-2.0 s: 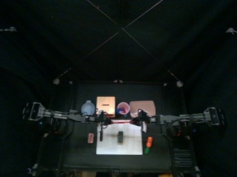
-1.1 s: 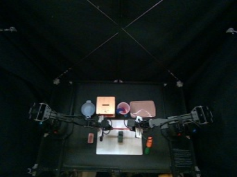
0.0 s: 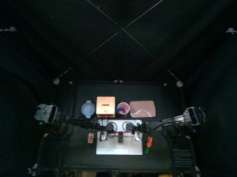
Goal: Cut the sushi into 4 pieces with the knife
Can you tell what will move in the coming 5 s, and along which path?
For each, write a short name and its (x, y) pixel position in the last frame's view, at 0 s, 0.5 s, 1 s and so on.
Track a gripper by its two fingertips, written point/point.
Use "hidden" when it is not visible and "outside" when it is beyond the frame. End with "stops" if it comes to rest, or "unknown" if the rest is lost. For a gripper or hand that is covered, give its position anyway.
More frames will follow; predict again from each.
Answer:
sushi piece with green center: (120, 134) (120, 134) (120, 134) (120, 134) (120, 133) (120, 131) (120, 130) (120, 130) (120, 130) (120, 128) (120, 128)
robot's left gripper: (115, 133)/(115, 135) (115, 133)/(115, 135) (115, 133)/(115, 135) (114, 134)/(114, 136) (114, 135)/(114, 136) (114, 135)/(114, 136) (115, 129)/(115, 131) (115, 128)/(115, 130) (114, 134)/(113, 136) (114, 136)/(114, 137) (114, 136)/(114, 138)

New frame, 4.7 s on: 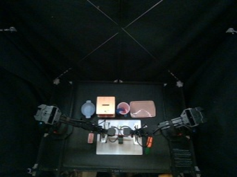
sushi piece with red center: (121, 137) (121, 137) (121, 137) (121, 137) (121, 137) (121, 135) (121, 133) (121, 131) stops
robot's left gripper: (114, 136)/(114, 138) (114, 136)/(114, 138) (115, 138)/(114, 140) (115, 140)/(114, 141) (115, 140)/(114, 142) (114, 141)/(114, 142) (115, 136)/(115, 137) (115, 132)/(115, 134) (114, 135)/(114, 136) (114, 140)/(114, 142) (115, 142)/(114, 144)

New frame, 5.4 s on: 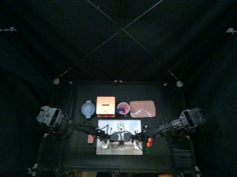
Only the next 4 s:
robot's left gripper: (115, 142)/(114, 144) (115, 143)/(114, 145) (115, 144)/(115, 146) (116, 145)/(115, 147) (115, 145)/(115, 147) (115, 143)/(115, 145) (116, 139)/(116, 141) (117, 136)/(115, 143) (117, 135)/(115, 142)

